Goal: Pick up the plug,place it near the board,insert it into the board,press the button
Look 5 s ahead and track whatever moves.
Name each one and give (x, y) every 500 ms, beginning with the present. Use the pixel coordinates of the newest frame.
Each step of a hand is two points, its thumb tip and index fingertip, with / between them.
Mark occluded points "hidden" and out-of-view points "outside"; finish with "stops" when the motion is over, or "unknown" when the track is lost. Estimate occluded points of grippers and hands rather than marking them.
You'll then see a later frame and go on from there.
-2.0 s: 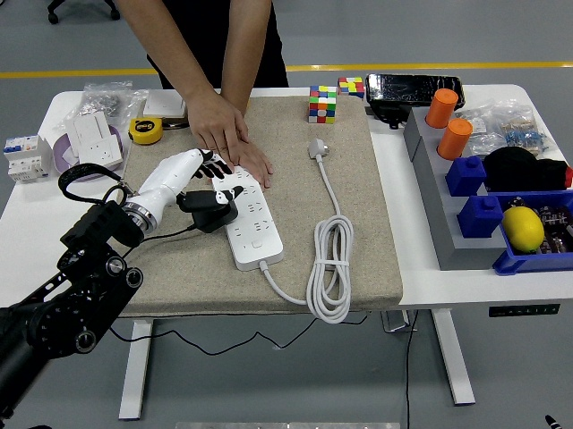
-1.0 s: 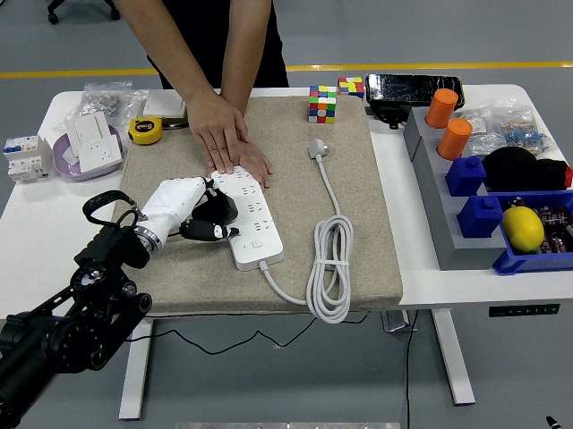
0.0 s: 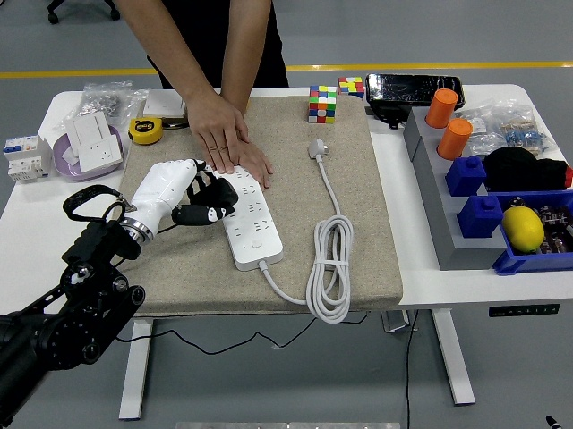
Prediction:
black power adapter plug: (216, 198) (175, 209) (167, 224) stops
left robot hand: (233, 210)/(214, 180) (192, 219)/(174, 190) (185, 233)/(167, 206) (182, 221)/(167, 186) (163, 157)/(140, 131) (90, 132)/(116, 132) (62, 147)/(101, 149) (80, 157)/(107, 164) (97, 168)/(112, 174) (116, 183)/(117, 194) (118, 184)/(120, 195)
human hand on the left: (247, 140)/(235, 164) (248, 140)/(236, 164) (235, 113)/(231, 133) (167, 15)/(171, 34) outside outside outside outside outside outside (168, 11)/(167, 15)
human hand on the right: (209, 174)/(267, 186) (209, 177)/(267, 186) (209, 177)/(265, 187) (221, 150)/(277, 159) (303, 35)/(310, 42) outside outside outside outside outside (285, 21)/(289, 30)
right robot hand: (548, 417)/(563, 427) (548, 416)/(563, 427) (549, 417)/(564, 427) (548, 419)/(564, 427) (546, 420)/(561, 427) (540, 420)/(555, 427) (525, 427)/(540, 427) (502, 424)/(517, 427) outside outside outside

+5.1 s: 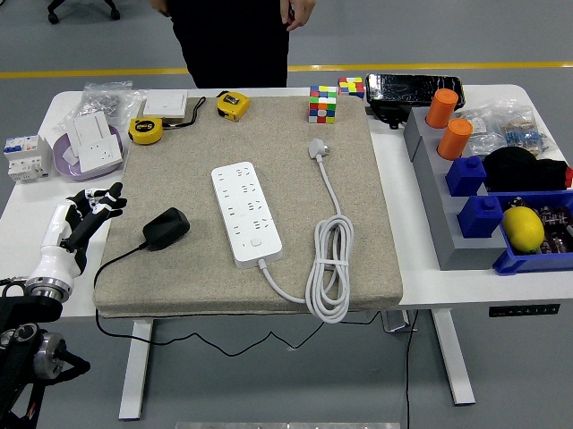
left robot hand: (119, 184)/(121, 196) (122, 185)/(123, 197) (122, 184)/(124, 197) (131, 184)/(130, 196) (135, 189)/(133, 197) (135, 189)/(130, 197) (132, 187)/(118, 178) (81, 139)/(94, 147) (22, 134)/(61, 131) (128, 152)/(100, 126) (183, 217)/(155, 149)
human hand on the left: (168, 11)/(167, 15) (191, 4)/(185, 13) (205, 10)/(199, 19) (211, 15)/(206, 24) (220, 13)/(214, 25) (219, 16)/(213, 29) (218, 17)/(214, 32) (218, 18)/(213, 32) (216, 11)/(214, 25) (236, 139)/(238, 162) (236, 143)/(238, 168)
human hand on the right: (285, 21)/(289, 30) (233, 83)/(249, 100) (247, 100)/(260, 112) (252, 110)/(259, 120) (256, 110)/(261, 117) (256, 111)/(261, 117) (256, 111)/(261, 117) (255, 111)/(260, 117) (253, 107)/(263, 118) (203, 181)/(268, 193) (207, 183)/(266, 193)

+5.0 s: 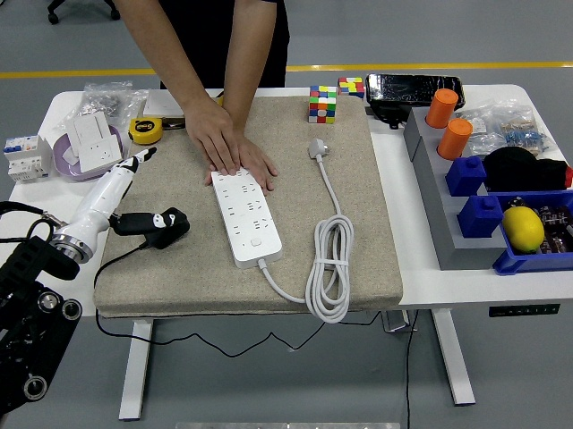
black power adapter plug: (166, 228) (166, 228) (166, 228) (166, 228) (165, 227) (165, 224) (179, 211) (215, 200) (223, 202) (218, 206) (217, 208)
left robot hand: (183, 217)/(155, 149) (196, 241)/(178, 195) (191, 242)/(168, 211) (185, 238)/(167, 211) (182, 235)/(162, 212) (182, 230)/(160, 209) (197, 220)/(176, 196) (231, 213)/(215, 183) (238, 216)/(225, 186) (233, 219)/(220, 188) (231, 222)/(219, 191)

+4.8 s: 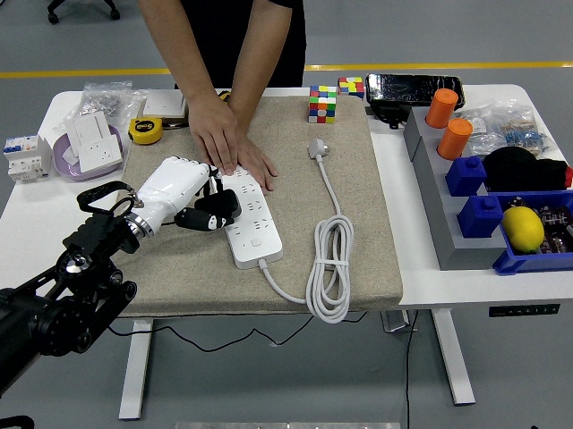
left robot hand: (233, 221)/(219, 189) (229, 223)/(218, 193) (229, 225)/(217, 195) (229, 225)/(220, 191) (229, 221)/(231, 171) (243, 211)/(230, 158) (247, 207)/(225, 162) (241, 215)/(216, 187) (247, 226)/(216, 195) (256, 232)/(229, 194) (265, 238)/(243, 197)

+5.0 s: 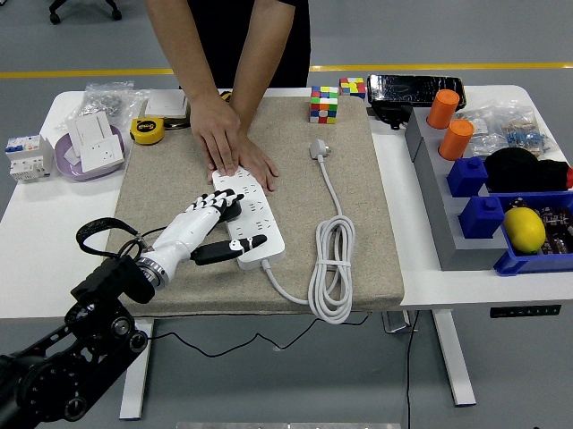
left robot hand: (265, 238)/(243, 197) (278, 248)/(258, 206) (284, 246)/(264, 198) (307, 230)/(286, 180) (282, 242)/(274, 193) (257, 254)/(263, 226) (247, 258)/(257, 239) stops

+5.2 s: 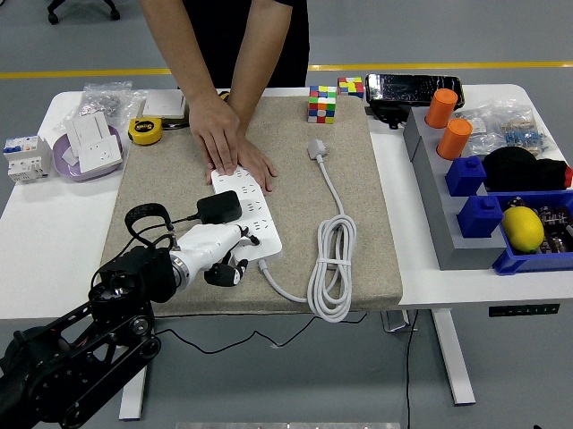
left robot hand: (245, 261)/(258, 243) (230, 183)/(237, 168) (192, 170)/(182, 142) (125, 134)/(124, 116) (77, 115)/(89, 125) (72, 116)/(83, 126) (76, 116)/(85, 126) (116, 131)/(97, 98) (232, 215)/(220, 151) (249, 233)/(266, 195) (252, 265)/(269, 234)
human hand on the left: (236, 143)/(235, 169) (235, 145)/(234, 170) (225, 161)/(230, 186) (228, 186)/(239, 217) (231, 189)/(241, 214) (227, 185)/(238, 210) (226, 186)/(236, 213) (213, 146)/(215, 167) (233, 136)/(235, 159) stops

